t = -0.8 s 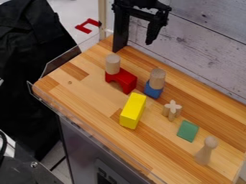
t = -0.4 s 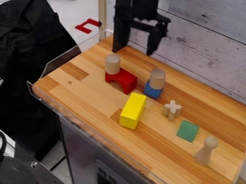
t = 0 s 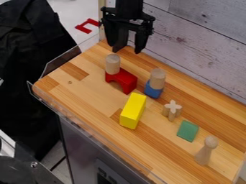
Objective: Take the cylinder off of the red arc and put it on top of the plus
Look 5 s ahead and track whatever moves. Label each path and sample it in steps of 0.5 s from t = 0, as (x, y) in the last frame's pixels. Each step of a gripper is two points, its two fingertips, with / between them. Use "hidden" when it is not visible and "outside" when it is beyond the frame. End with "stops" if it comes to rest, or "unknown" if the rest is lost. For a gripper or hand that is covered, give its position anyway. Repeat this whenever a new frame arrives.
wooden cylinder: (113, 64) (112, 64) (111, 64) (112, 64) (112, 64) (118, 54) (159, 30) (166, 54) (168, 71) (177, 81) (177, 89)
black robot gripper: (111, 46)/(137, 53) (103, 50)/(129, 57) (96, 54)/(121, 61) (96, 57)/(118, 63) (100, 59)/(119, 65) (110, 52)/(126, 56) (150, 27)/(166, 36) (156, 51)/(173, 60) (158, 67)/(174, 77) (168, 76)/(183, 87) (168, 84)/(183, 94)

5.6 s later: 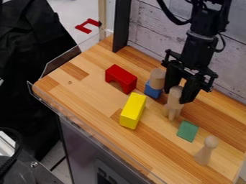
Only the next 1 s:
wooden cylinder: (176, 98) (174, 100) (173, 102)
black robot gripper: (167, 93)/(182, 103) (163, 93)/(182, 107) (159, 92)/(182, 108)

